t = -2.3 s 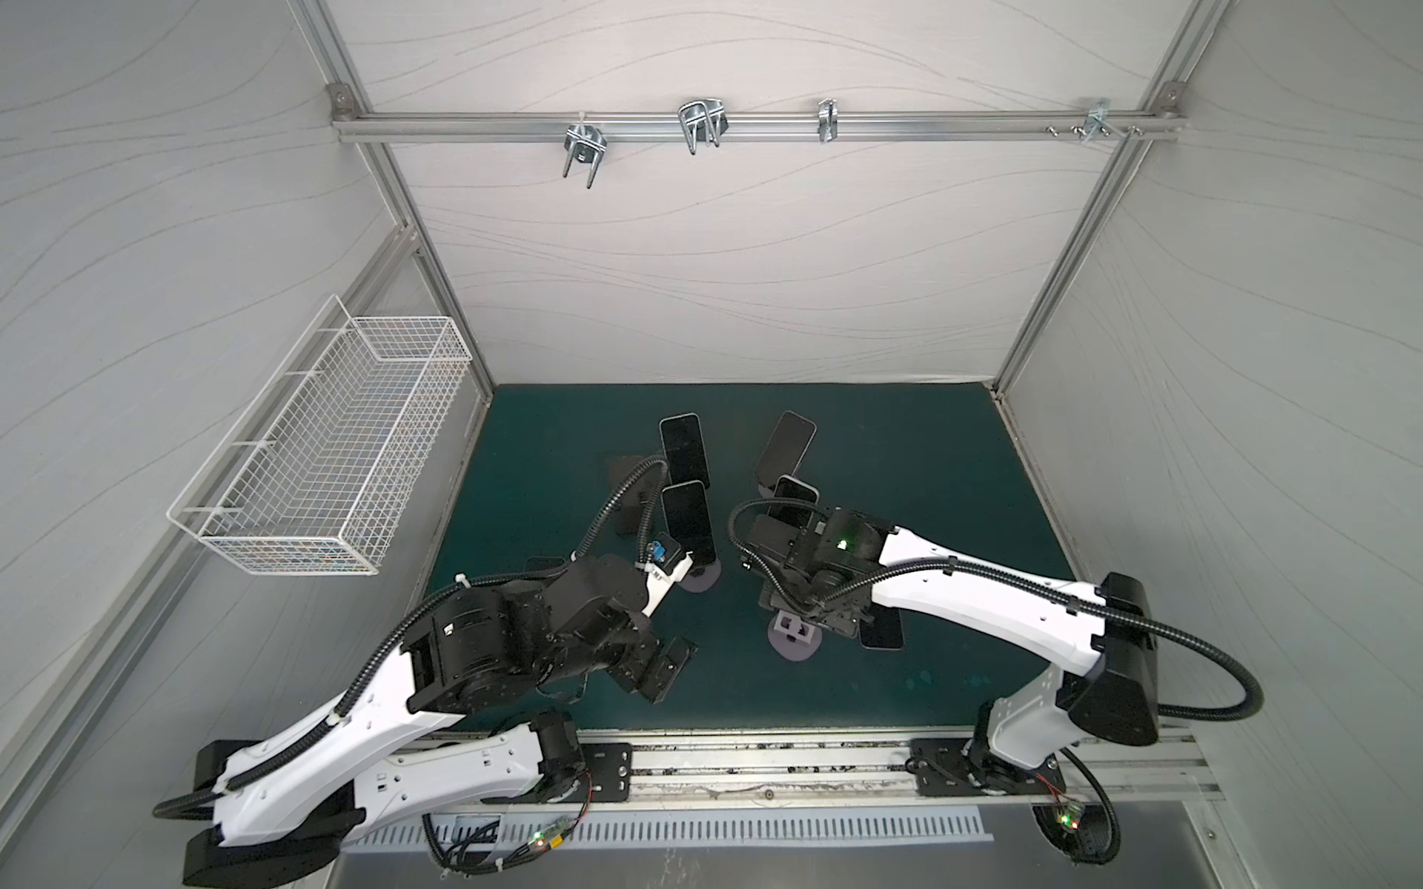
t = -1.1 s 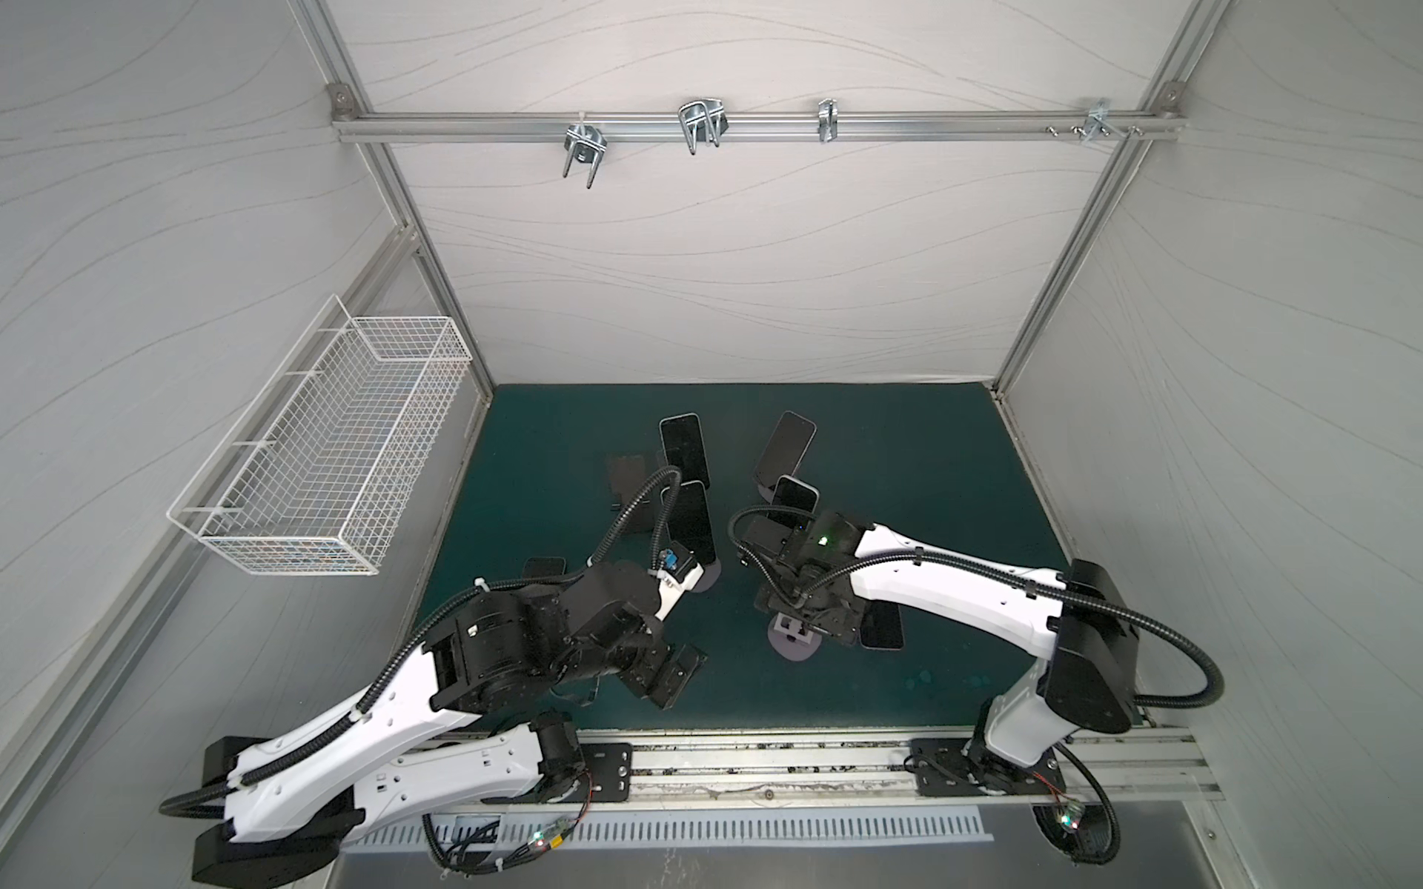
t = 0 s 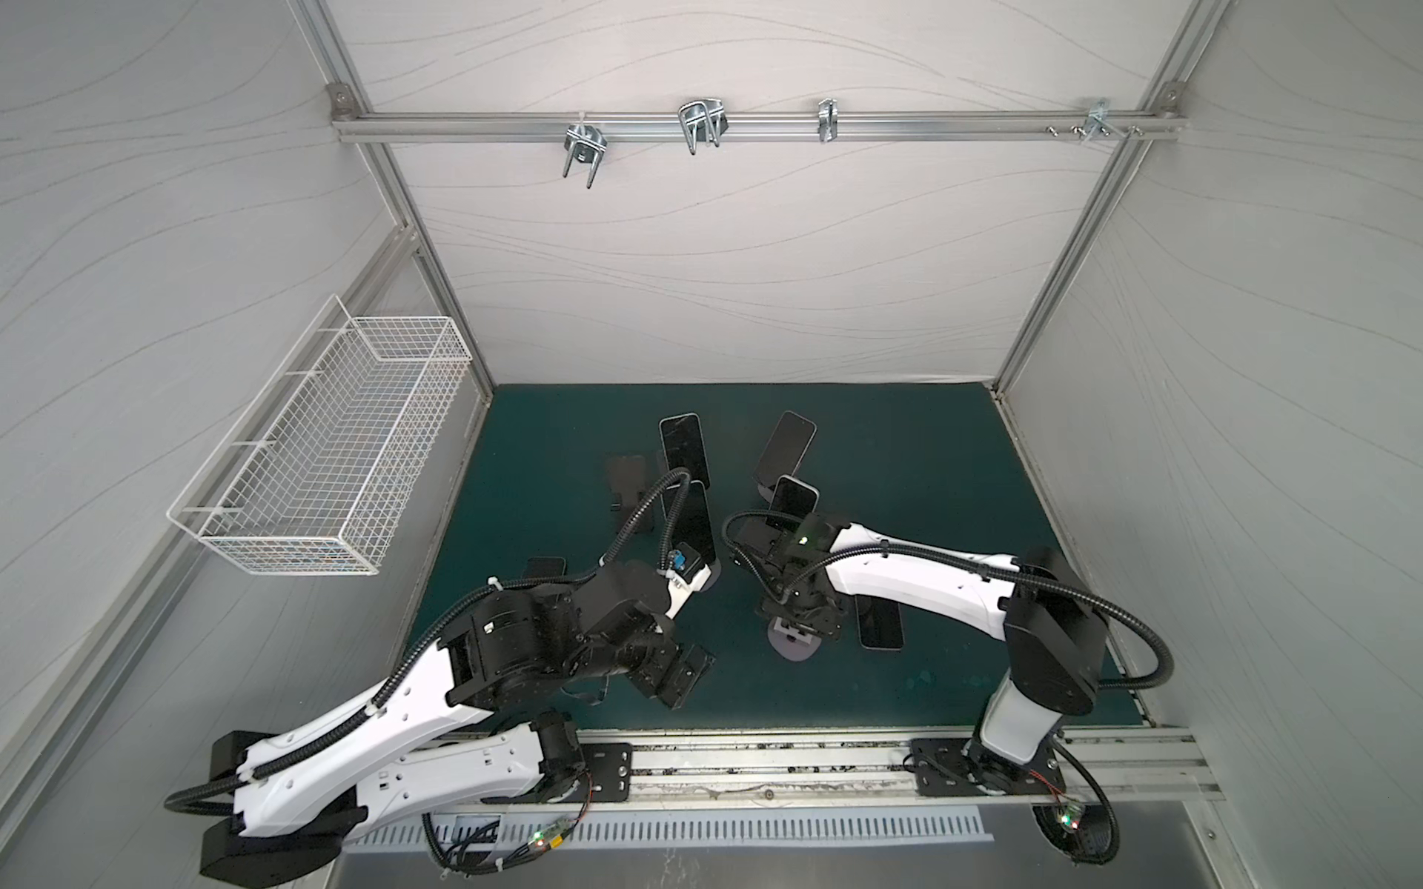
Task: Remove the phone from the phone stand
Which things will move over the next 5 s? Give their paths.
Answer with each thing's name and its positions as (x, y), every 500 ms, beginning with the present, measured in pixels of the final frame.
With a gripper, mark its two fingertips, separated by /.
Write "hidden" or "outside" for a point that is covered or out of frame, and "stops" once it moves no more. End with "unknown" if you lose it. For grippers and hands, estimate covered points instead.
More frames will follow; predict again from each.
grey round-base phone stand: (794, 627) (794, 627) (794, 627) (794, 627) (796, 627) (798, 629) (798, 629) (799, 628) (800, 626) (802, 621) (814, 606)
left gripper: (711, 660)/(676, 711) (711, 660)/(676, 711) (712, 660)/(676, 711) (713, 659)/(676, 711) (711, 658)/(676, 709) (711, 658)/(676, 709) (711, 656)/(676, 709) (706, 649)/(672, 702) (697, 638)/(669, 691) (696, 630)/(669, 685) (712, 626)/(683, 681)
right gripper: (763, 611)/(832, 636) (763, 611)/(831, 635) (766, 611)/(829, 633) (769, 611)/(829, 632) (774, 609)/(827, 629) (774, 611)/(827, 631) (774, 611)/(827, 631) (777, 610)/(828, 629) (779, 606)/(831, 624) (782, 599)/(833, 619) (795, 585)/(845, 605)

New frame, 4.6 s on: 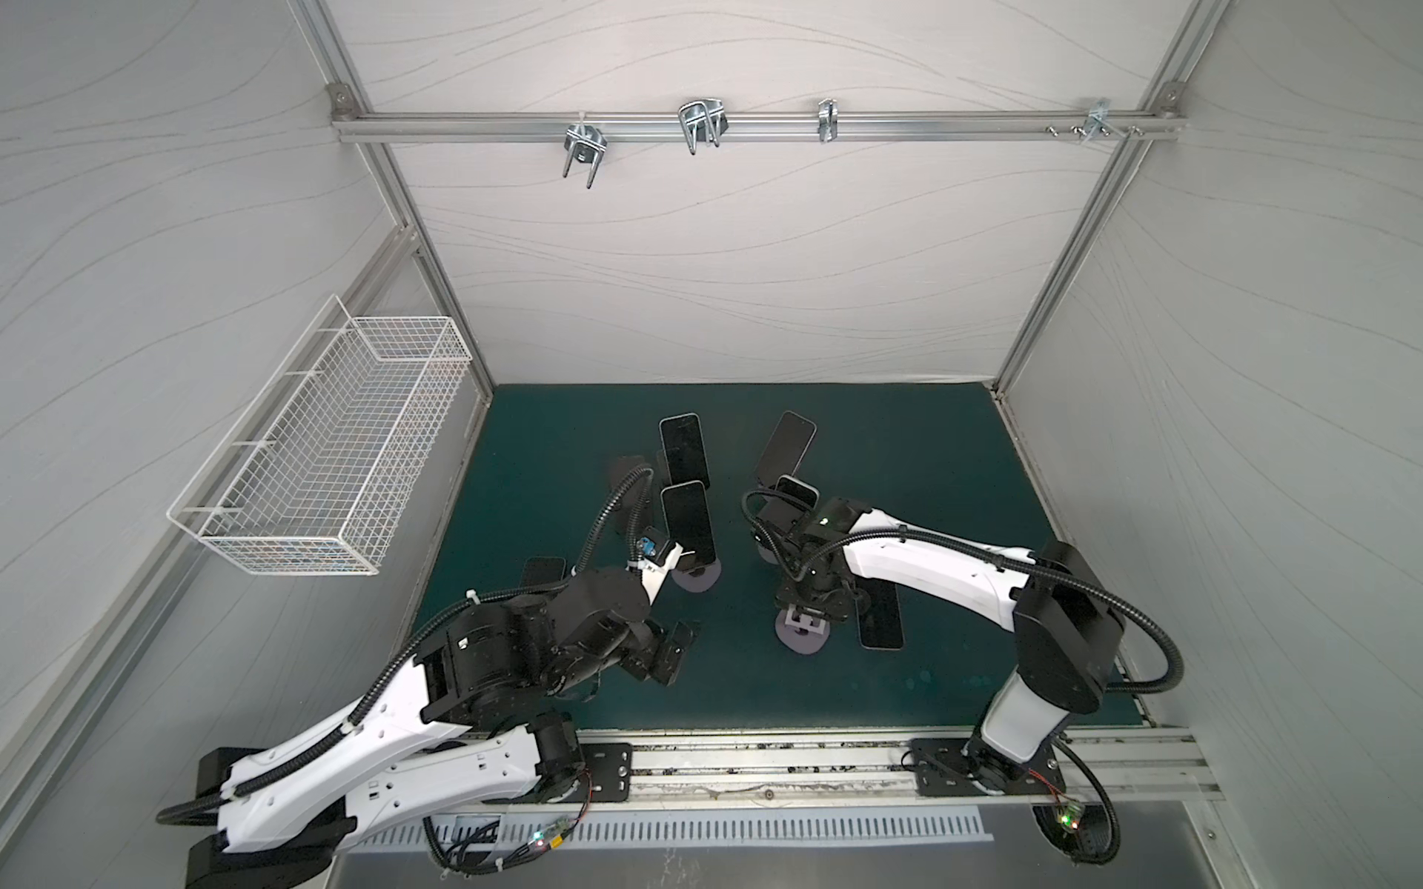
grey round-base phone stand: (803, 620) (817, 603) (843, 578) (860, 547) (852, 507) (854, 485) stops
left gripper: (696, 629)/(669, 685) (715, 625)/(686, 679) (735, 621)/(705, 671) (745, 606)/(715, 655) (741, 569)/(718, 618) (734, 545)/(712, 595) (736, 534)/(713, 585) (734, 524)/(714, 575) (737, 517)/(717, 567) stops
right gripper: (783, 598)/(834, 618) (799, 582)/(849, 602) (829, 558)/(875, 581) (847, 527)/(891, 551) (841, 489)/(883, 509) (845, 468)/(885, 487) (847, 458)/(885, 474) stops

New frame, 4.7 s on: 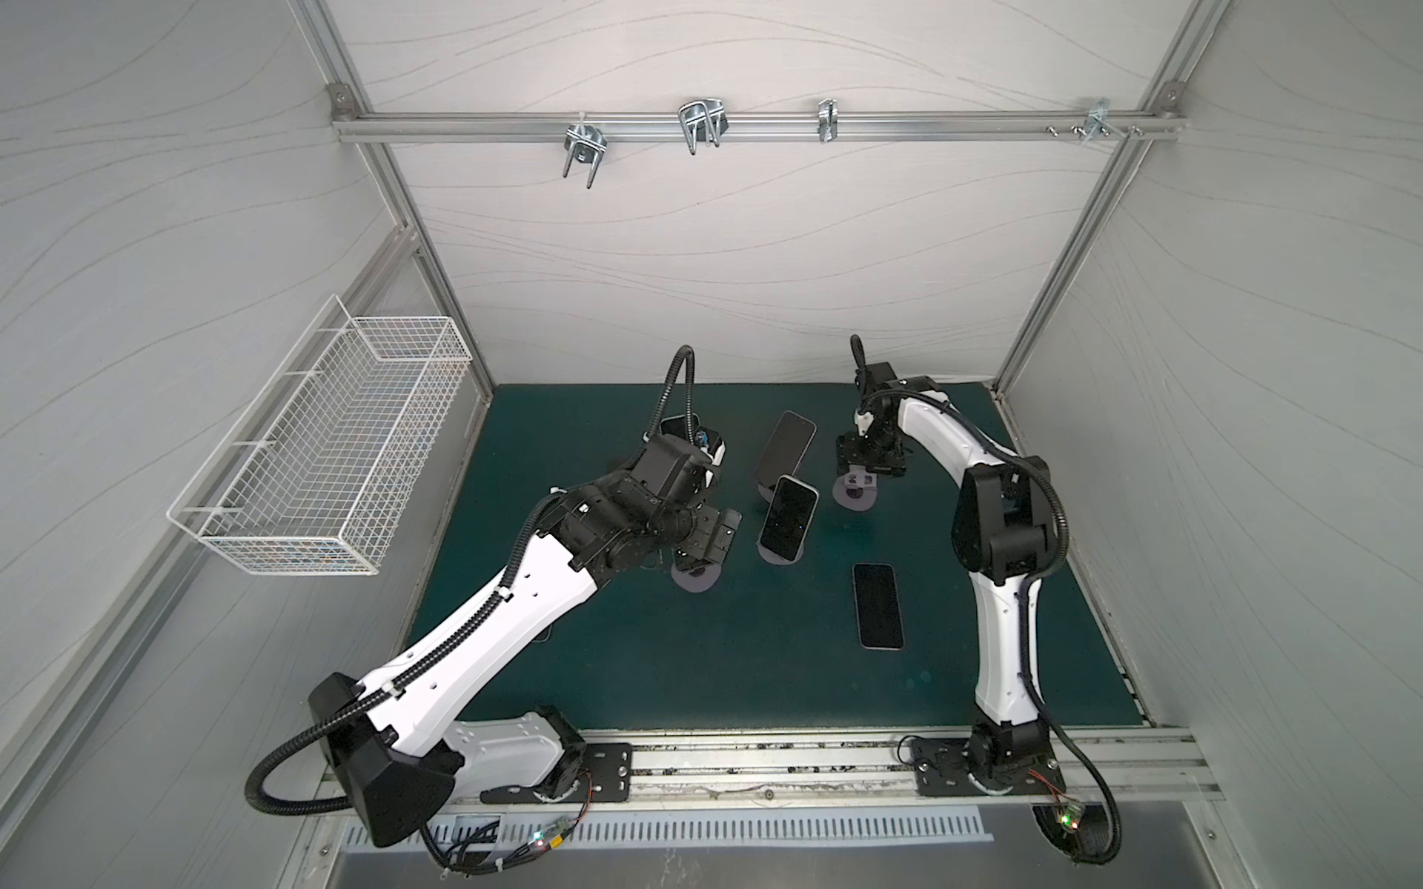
left gripper: (740, 516)/(720, 565) (747, 512)/(726, 562) (754, 509)/(732, 560) (752, 503)/(732, 556) (718, 506)/(707, 568) (651, 560)/(636, 620) (643, 600)/(626, 660) (647, 629)/(627, 683) stops
right gripper: (838, 460)/(885, 471) (842, 450)/(886, 463) (845, 440)/(887, 456) (851, 421)/(873, 445) (789, 430)/(801, 465) (732, 469)/(738, 513) (692, 500)/(705, 547) (671, 515)/(711, 549) (664, 534)/(715, 540) stops

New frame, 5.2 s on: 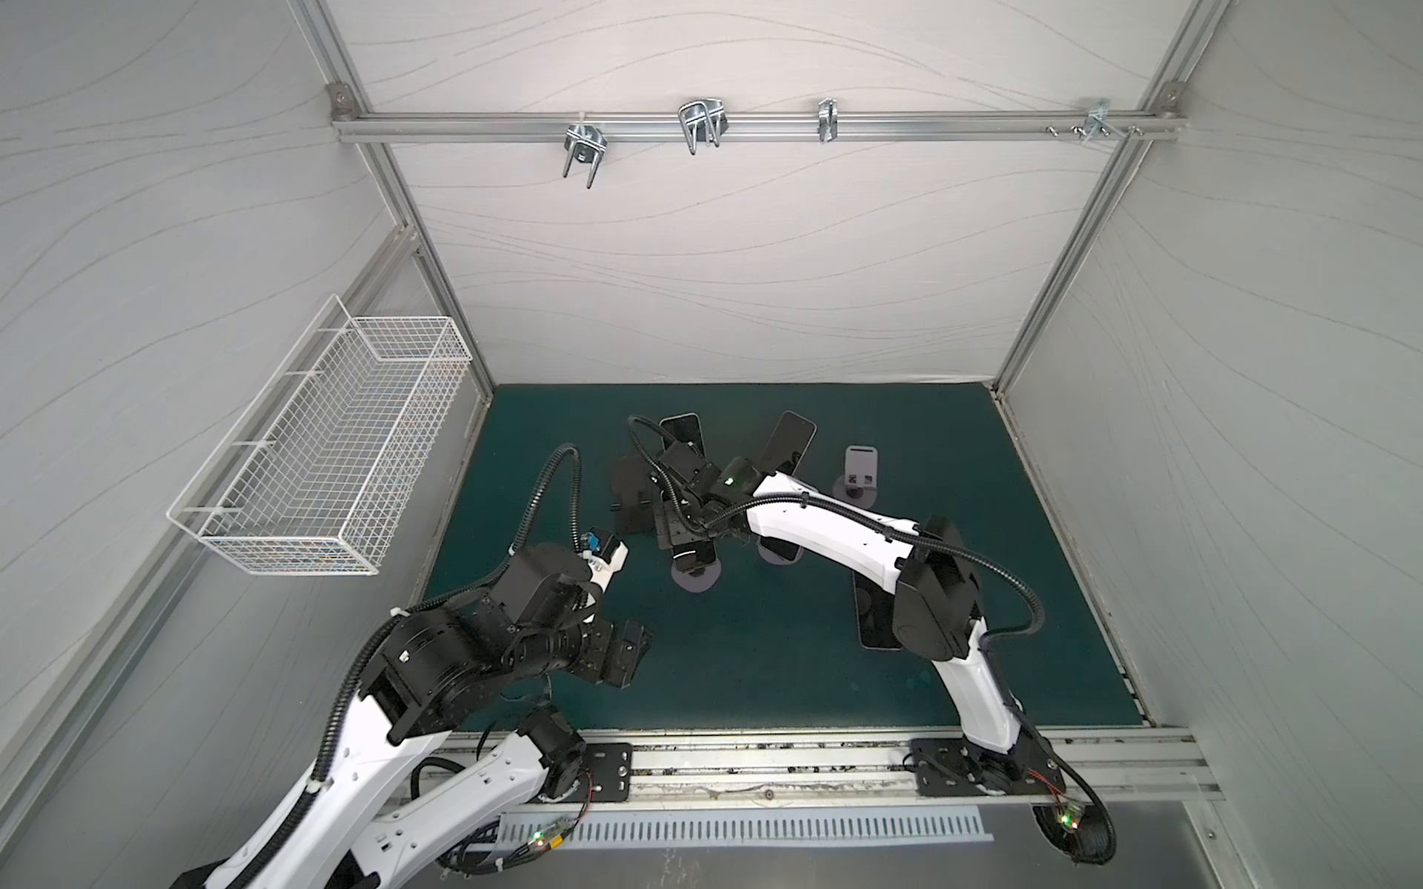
black smartphone: (689, 525) (689, 525) (689, 525) (689, 525) (689, 525) (690, 525) (691, 526) (694, 529) (717, 531) (777, 533) (830, 535)
left gripper: (649, 633)/(627, 687) (649, 636)/(625, 689) (647, 636)/(625, 689) (645, 636)/(623, 691) (645, 634)/(623, 690) (646, 629)/(624, 684) (648, 621)/(628, 677) (653, 613)/(633, 668) (665, 591)/(645, 649) (687, 569)/(670, 625) (709, 549)/(698, 602)
right gripper: (660, 538)/(716, 533) (663, 538)/(716, 533) (667, 538)/(714, 531) (667, 538)/(714, 531) (667, 538)/(714, 531) (668, 538)/(714, 531) (669, 538)/(715, 531) (671, 537)/(719, 531) (693, 536)/(741, 531) (754, 536)/(801, 533) (808, 534)/(854, 536)

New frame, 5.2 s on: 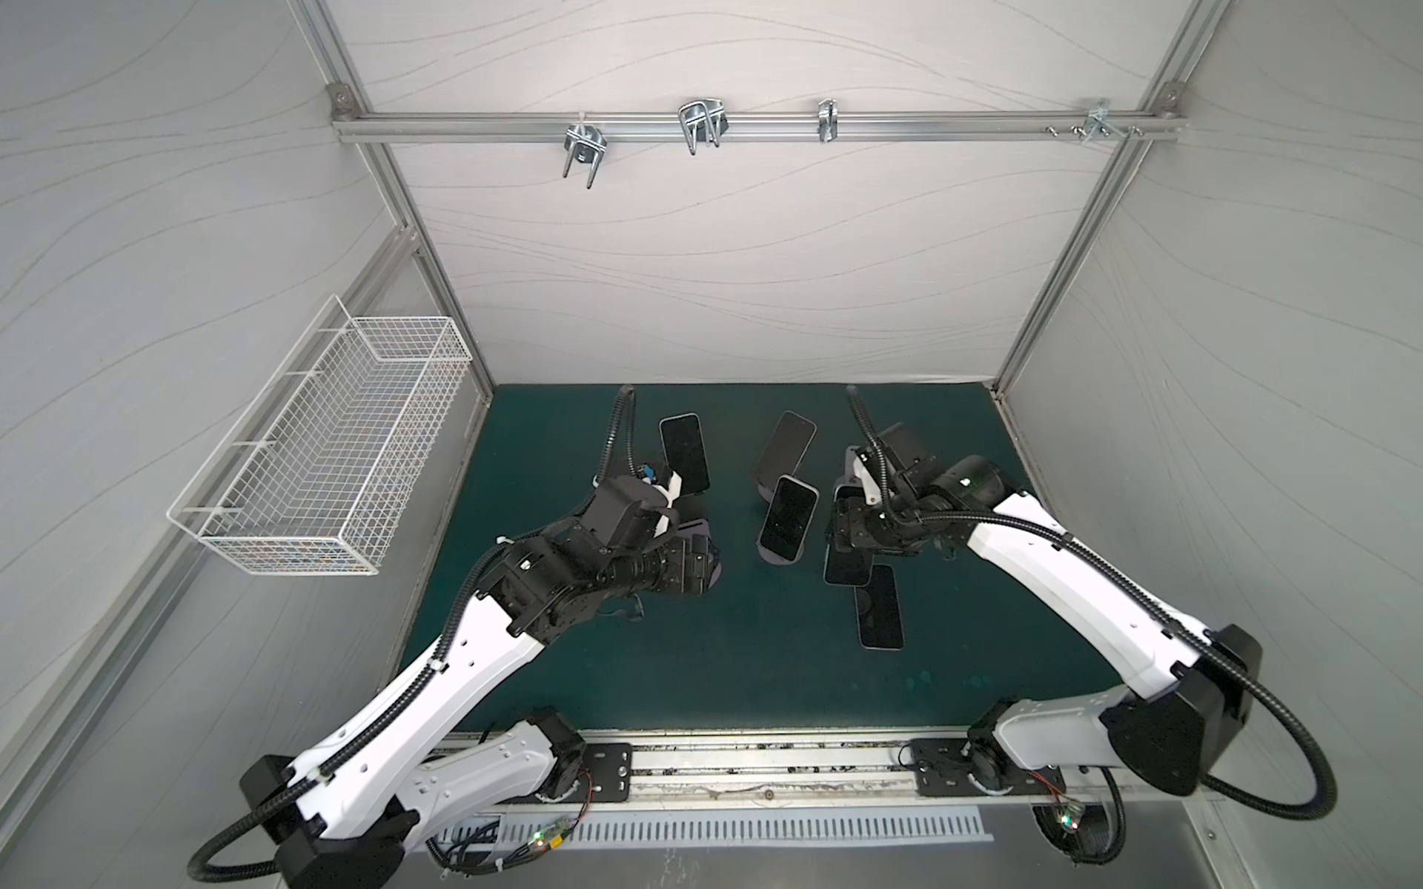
black smartphone: (849, 536) (905, 558) (927, 582) (926, 594) (921, 588) (922, 589) (932, 600) stops
left gripper: (718, 542)/(709, 593) (745, 538)/(734, 591) (758, 533)/(747, 582) (759, 534)/(750, 582) (760, 535)/(751, 582) (761, 536)/(751, 583) (763, 538)/(751, 585) (763, 536)/(751, 585) (762, 536)/(751, 585) (761, 536)/(750, 585) (747, 537)/(733, 579)
right gripper: (827, 533)/(874, 538) (885, 547)/(929, 558) (907, 567)/(954, 578) (903, 576)/(953, 584) (899, 569)/(949, 578) (899, 566)/(951, 576) (907, 571)/(961, 582) (905, 573)/(963, 587) (902, 569)/(968, 590) (899, 565)/(973, 593) (881, 541)/(934, 571)

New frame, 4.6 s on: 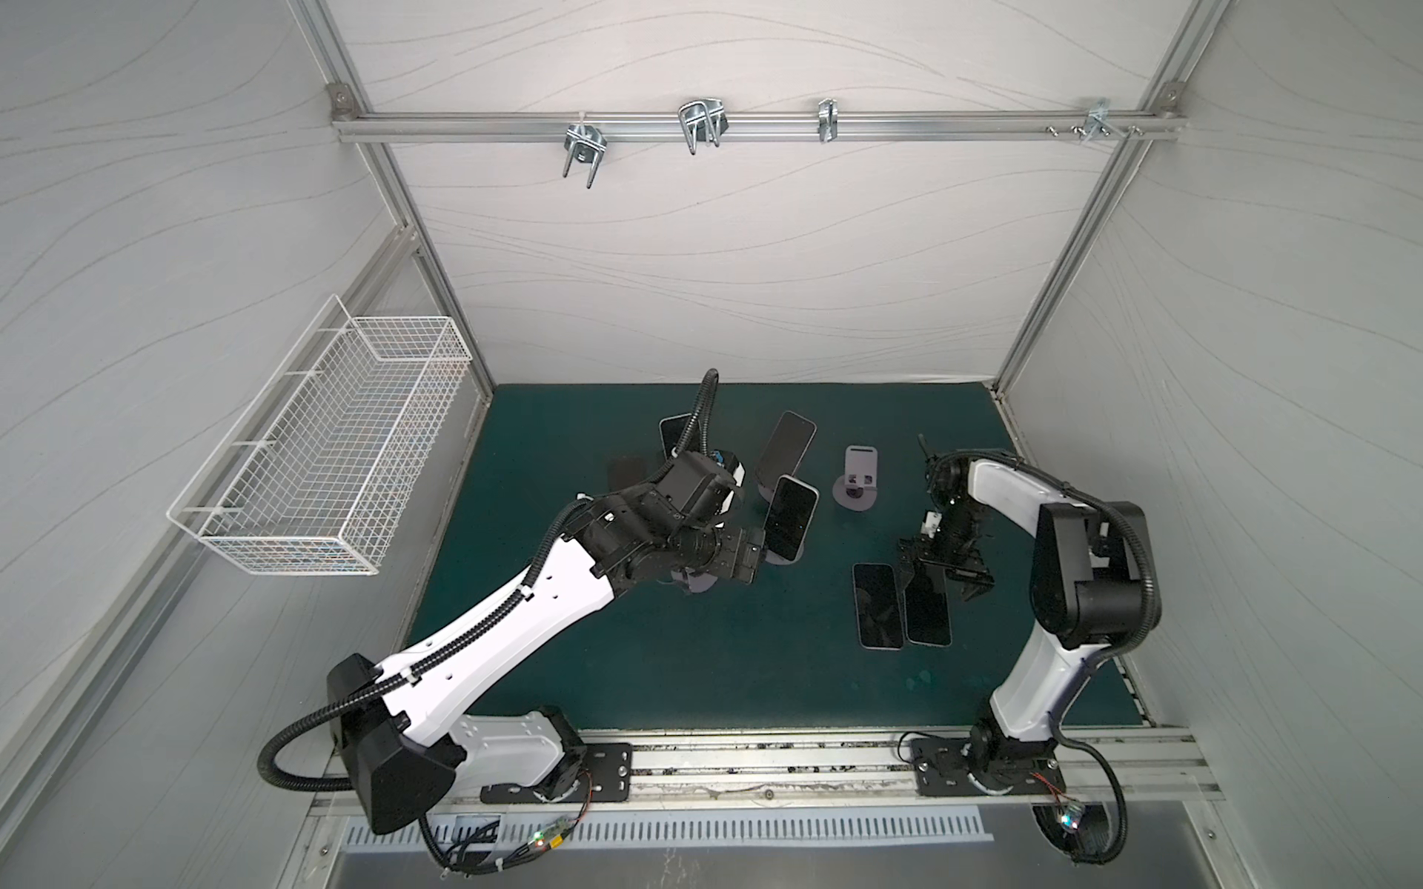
left gripper: (760, 536)/(749, 585) (744, 537)/(729, 578) (727, 539)/(708, 572) (715, 541)/(692, 567) (723, 547)/(692, 568) (731, 553)/(693, 569) (733, 548)/(691, 561) (731, 545)/(689, 554) stops
right gripper: (898, 565)/(974, 593) (877, 535)/(925, 566) (855, 506)/(875, 538) (837, 484)/(835, 518) (830, 494)/(830, 530) (823, 503)/(825, 542) (816, 501)/(818, 542) stops

